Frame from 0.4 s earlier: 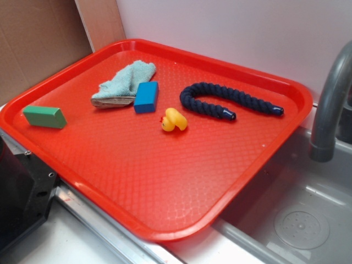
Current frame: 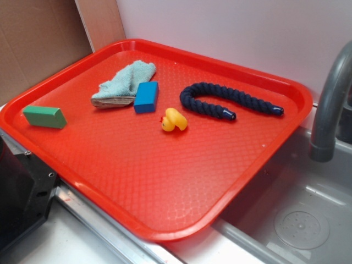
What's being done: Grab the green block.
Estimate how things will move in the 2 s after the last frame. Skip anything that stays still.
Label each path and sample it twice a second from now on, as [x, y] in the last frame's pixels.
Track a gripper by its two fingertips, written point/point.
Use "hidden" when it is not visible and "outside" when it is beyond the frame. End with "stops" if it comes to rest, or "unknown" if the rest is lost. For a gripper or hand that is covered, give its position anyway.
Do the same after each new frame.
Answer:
robot's right gripper: outside [38, 43]/[52, 57] [41, 78]/[43, 98] [50, 107]/[47, 130] [61, 115]/[60, 131]

